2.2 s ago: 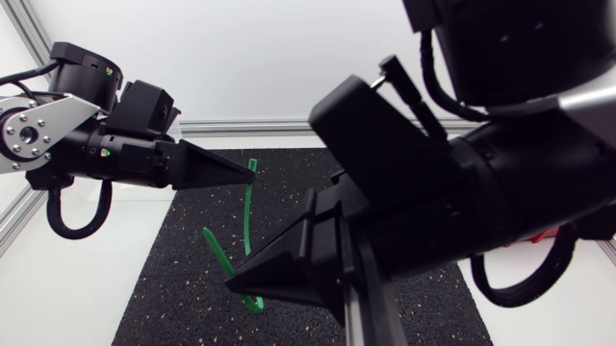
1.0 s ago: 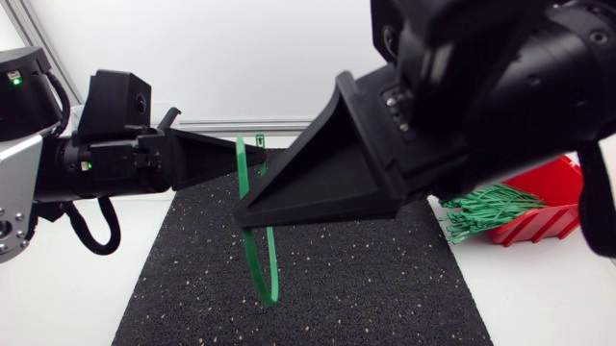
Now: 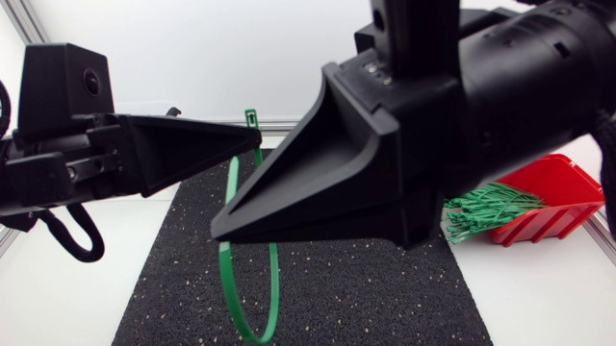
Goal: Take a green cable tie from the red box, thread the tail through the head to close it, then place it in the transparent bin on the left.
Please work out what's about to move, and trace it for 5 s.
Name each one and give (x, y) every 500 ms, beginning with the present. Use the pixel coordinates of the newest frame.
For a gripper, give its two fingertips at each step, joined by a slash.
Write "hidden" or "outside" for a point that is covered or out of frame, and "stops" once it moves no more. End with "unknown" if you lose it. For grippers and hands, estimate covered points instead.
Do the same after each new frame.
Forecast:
green cable tie: (250, 234) (253, 250) (246, 252) (243, 253) stops
robot's left gripper: (263, 140)/(263, 140) (267, 159)/(267, 159) (258, 157)/(258, 157) (256, 163)/(256, 163) (252, 168)/(252, 168) (250, 177)/(250, 177) (251, 180)/(251, 180) (251, 181)/(251, 181) stops
robot's right gripper: (204, 236)/(204, 236) (208, 250)/(208, 250) (200, 254)/(200, 254) (199, 234)/(199, 234) (211, 220)/(211, 220) (207, 211)/(207, 211) (211, 203)/(211, 203) (207, 216)/(207, 216) stops

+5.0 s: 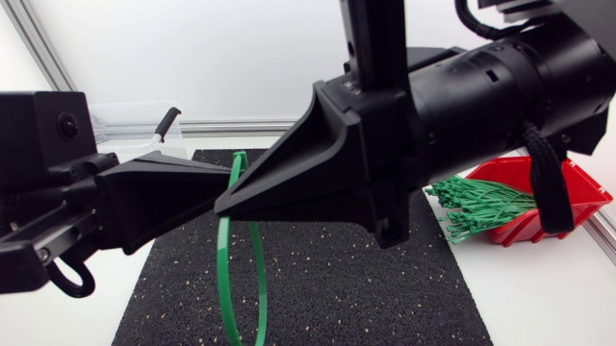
green cable tie: (242, 254) (241, 258) (240, 255) (242, 253) (243, 250) (244, 249) (242, 248) (240, 246) (237, 242) (235, 238) (233, 238)
robot's right gripper: (209, 212)/(209, 212) (207, 214)/(207, 214) (205, 212)/(205, 212) (208, 220)/(208, 220) (212, 221)/(212, 221) (217, 216)/(217, 216) (214, 208)/(214, 208) (216, 208)/(216, 208) (219, 176)/(219, 176) (224, 165)/(224, 165) (226, 155)/(234, 169)

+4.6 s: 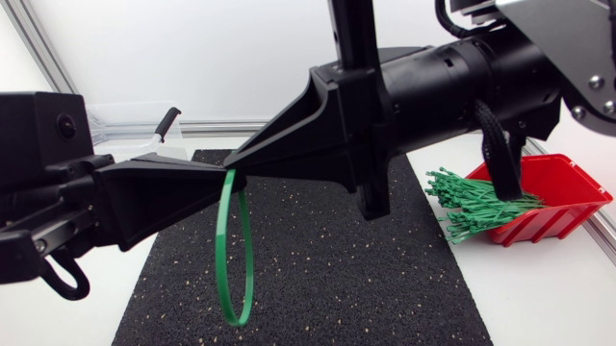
green cable tie: (235, 237) (232, 238) (229, 242) (226, 251) (226, 252) (227, 253) (226, 253) (232, 244) (238, 235) (231, 190) (137, 115)
robot's left gripper: (247, 181)/(247, 181) (244, 180)/(244, 180) (241, 183)/(241, 183) (244, 188)/(244, 188) (245, 189)/(245, 189) (246, 190)/(246, 190) (244, 190)/(244, 190) (247, 187)/(247, 187) (249, 193)/(249, 193) (242, 169)/(242, 169) (135, 102)/(135, 102)
robot's right gripper: (226, 164)/(226, 164) (225, 155)/(236, 176) (224, 154)/(241, 184) (246, 136)/(260, 167) (233, 130)/(246, 157) (214, 147)/(228, 172) (219, 151)/(221, 154) (225, 145)/(225, 145) (227, 142)/(227, 142) (252, 172)/(295, 208) (341, 200)/(388, 209)

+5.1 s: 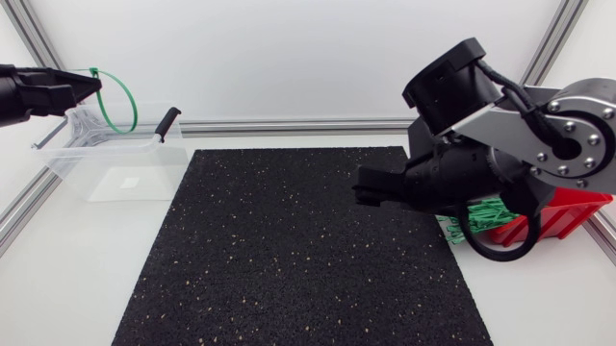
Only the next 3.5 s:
green cable tie: (114, 99) (89, 95) (133, 144) (154, 173) stops
robot's left gripper: (104, 87)/(104, 87) (56, 66)/(56, 66) (73, 101)/(112, 106) (31, 56)/(91, 67) (50, 109)/(110, 120) (63, 154)/(122, 164) (65, 183)/(124, 191) (72, 211)/(127, 215)
robot's right gripper: (351, 200)/(399, 208) (382, 187)/(435, 195) (396, 200)/(451, 205) (441, 155)/(500, 163) (492, 163)/(556, 169) (499, 185)/(562, 187) (487, 202)/(543, 203) (481, 209)/(535, 208)

